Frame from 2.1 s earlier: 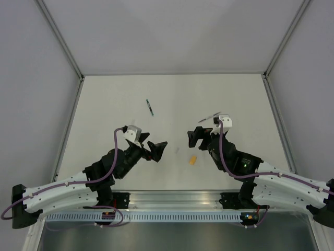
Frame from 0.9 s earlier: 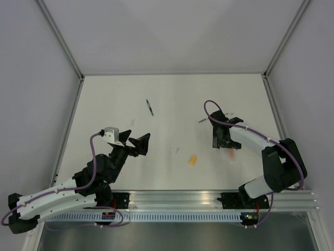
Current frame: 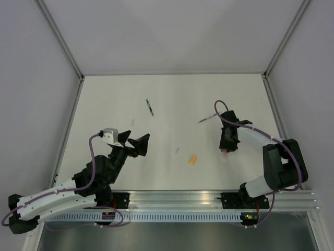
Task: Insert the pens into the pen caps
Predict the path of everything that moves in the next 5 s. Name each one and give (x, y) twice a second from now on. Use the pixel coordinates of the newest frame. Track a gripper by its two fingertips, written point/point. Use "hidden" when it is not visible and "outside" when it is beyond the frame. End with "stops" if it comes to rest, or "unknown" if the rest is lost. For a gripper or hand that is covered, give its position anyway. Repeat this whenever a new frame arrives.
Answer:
orange highlighter pen: (225, 149) (207, 144) (189, 139) (177, 139) (173, 140) (176, 148) (179, 159) (177, 159) (173, 152) (160, 144) (141, 138)
robot's left gripper: (131, 130)/(148, 133) (147, 135)/(163, 142) (164, 140)/(178, 150) (165, 141)/(178, 150) (171, 145)/(172, 146) (177, 154)/(178, 155) (182, 161)/(184, 172) (184, 164)/(185, 171) (181, 162)/(181, 163) (162, 139)/(163, 140) (140, 135)/(141, 135)
robot's right gripper: (223, 150)/(227, 151) (210, 144)/(213, 144) (186, 136)/(189, 136) (172, 141)/(176, 141) (168, 140)/(171, 140) (171, 144)/(175, 141) (172, 148)/(173, 147) (169, 152)/(169, 151) (168, 154)/(175, 145) (190, 148)/(202, 141) (180, 160)/(188, 146)

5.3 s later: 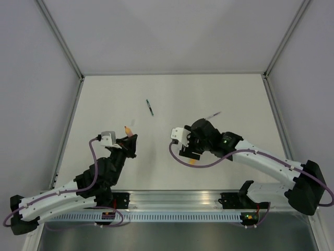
orange highlighter pen: (130, 135) (127, 135) (125, 136) (123, 136) (123, 136) (122, 136) (130, 137) (143, 138) (150, 140) (158, 142) (160, 142)
orange highlighter cap: (193, 160) (193, 160) (193, 160) (193, 160) hidden hidden hidden hidden hidden (160, 128) (159, 129)
robot's left gripper: (135, 134)/(136, 134) (125, 133)/(126, 133) (128, 134)/(129, 134) (127, 134)/(128, 134) (126, 134)/(127, 134) (126, 134)/(127, 134) (127, 134)/(128, 134) (151, 139)/(152, 140) (165, 147)/(166, 148) stops
robot's right gripper: (187, 153)/(190, 138) (199, 158)/(197, 145) (196, 159)/(194, 147) (194, 163)/(191, 152) (192, 165)/(190, 155) (190, 160)/(190, 157) (191, 154)/(191, 150) (182, 110)/(185, 107) (178, 113)/(182, 112) (160, 123)/(164, 122) (157, 127)/(161, 125)

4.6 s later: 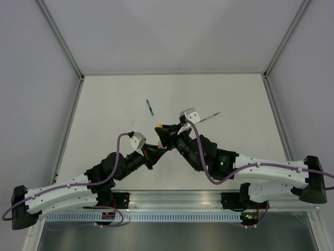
orange highlighter pen: (160, 142) (160, 142) (159, 143) (158, 145) (158, 146) (160, 151) (164, 159) (168, 166) (170, 170) (170, 172) (171, 173)
orange highlighter cap: (160, 128) (159, 129) (159, 132) (158, 137) (158, 138) (160, 145) (164, 154) (169, 163) (171, 167) stops
robot's left gripper: (165, 147)/(166, 148) (165, 147)/(166, 148) (165, 147)/(166, 148) (164, 147)/(164, 148) (163, 149)/(164, 150) (168, 152)/(168, 153) (175, 166)/(175, 167) (175, 170)/(175, 171) (175, 172)/(175, 174) (176, 175)/(176, 176) (176, 176)/(176, 177)
robot's right gripper: (157, 126)/(161, 124) (156, 128)/(160, 126) (156, 131)/(161, 129) (156, 136)/(160, 134) (155, 138)/(160, 136) (153, 145)/(168, 135) (156, 153)/(168, 139) (162, 158)/(165, 151) (164, 157)/(165, 155) stops

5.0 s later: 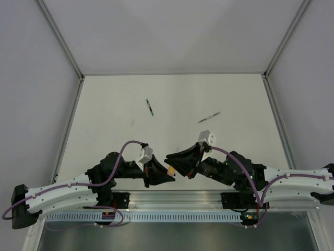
orange highlighter pen: (171, 173) (170, 176) (169, 176) (171, 171) (171, 166) (172, 159) (171, 151) (167, 150) (164, 150) stops
orange highlighter cap: (172, 169) (171, 172) (170, 172) (172, 166) (173, 160) (173, 153) (172, 145) (170, 144) stops
robot's left gripper: (176, 176)/(176, 177) (175, 179)/(175, 180) (174, 180)/(174, 182) (176, 175)/(176, 177) (176, 170)/(176, 171) (177, 168)/(177, 169) (167, 146)/(169, 146) (166, 152)/(168, 152) (159, 154)/(165, 154) (152, 132)/(167, 134) (147, 135)/(161, 137)
robot's right gripper: (164, 159)/(166, 156) (163, 161)/(164, 159) (161, 164)/(161, 164) (161, 172)/(161, 172) (175, 160)/(175, 160) (182, 152)/(184, 146) (200, 148)/(204, 142) (207, 150)/(212, 143) (207, 151)/(211, 144) (188, 90)/(201, 85) (187, 102)/(197, 94)

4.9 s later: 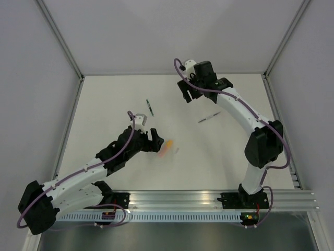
thin purple and white pen: (210, 117) (210, 117) (210, 117) (210, 118) (208, 119) (205, 119) (201, 119) (191, 118) (170, 126) (162, 130) (158, 136)
robot's left gripper: (149, 137)/(163, 140) (142, 132)/(156, 134) (142, 132)/(156, 135) (142, 132)/(156, 134) (141, 131)/(155, 133) (141, 131)/(155, 133) (143, 132)/(156, 135) (151, 135)/(163, 140) (156, 135)/(167, 142) (159, 136)/(167, 143) (163, 139)/(164, 141)
robot's right gripper: (185, 96)/(197, 89) (204, 121)/(208, 109) (206, 123)/(208, 114) (206, 123)/(208, 117) (207, 119)/(207, 119) (204, 117)/(204, 117) (198, 116)/(198, 116) (192, 117)/(193, 117) (169, 118)/(169, 118) (162, 125)/(162, 125) (158, 131)/(159, 131)

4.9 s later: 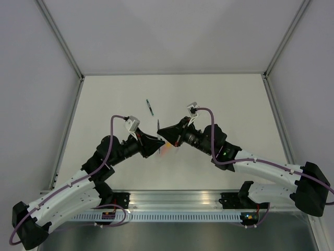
thin purple and white pen: (159, 136) (156, 135) (140, 131) (132, 130) (125, 131) (122, 132) (121, 132) (120, 132) stops
robot's left gripper: (162, 139)/(164, 141) (161, 139)/(161, 139) (143, 132)/(143, 132) (137, 132)/(137, 132) (131, 132)/(131, 132) (128, 132)/(128, 132) (126, 132)/(126, 132) stops
robot's right gripper: (159, 131)/(159, 130) (160, 135)/(168, 130) (177, 140)/(187, 138) (172, 149)/(179, 140) (184, 151)/(183, 141) (181, 152)/(179, 144) (179, 152)/(177, 144) (178, 153)/(176, 146) (178, 154)/(176, 148) (174, 148)/(174, 147) (178, 146)/(177, 146)

